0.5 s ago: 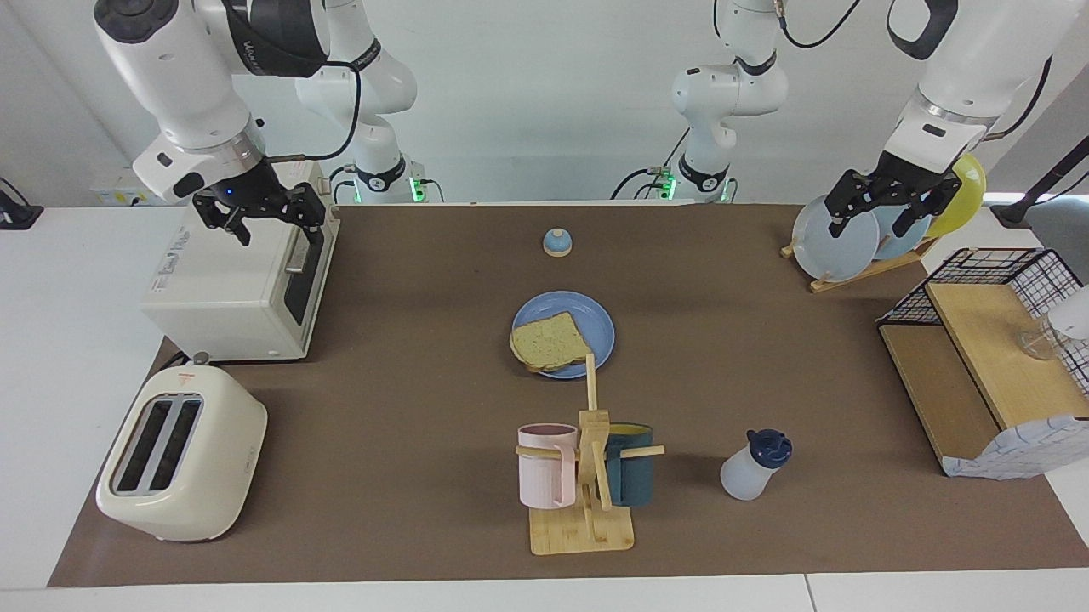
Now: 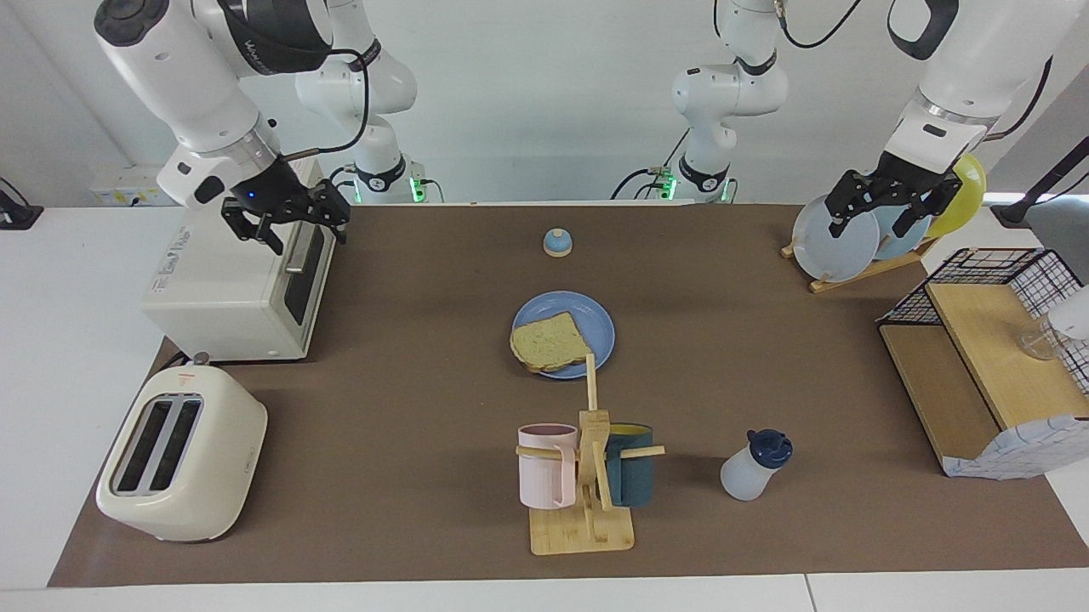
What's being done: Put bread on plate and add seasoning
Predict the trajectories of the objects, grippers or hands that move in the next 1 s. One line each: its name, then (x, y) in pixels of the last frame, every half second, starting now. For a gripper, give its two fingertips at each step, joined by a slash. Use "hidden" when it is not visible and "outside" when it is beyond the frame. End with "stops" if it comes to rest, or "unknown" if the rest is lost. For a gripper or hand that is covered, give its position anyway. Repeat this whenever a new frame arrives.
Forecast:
robot's right gripper: (280, 250)/(339, 241) (438, 314)/(484, 293) (469, 336)/(514, 317)

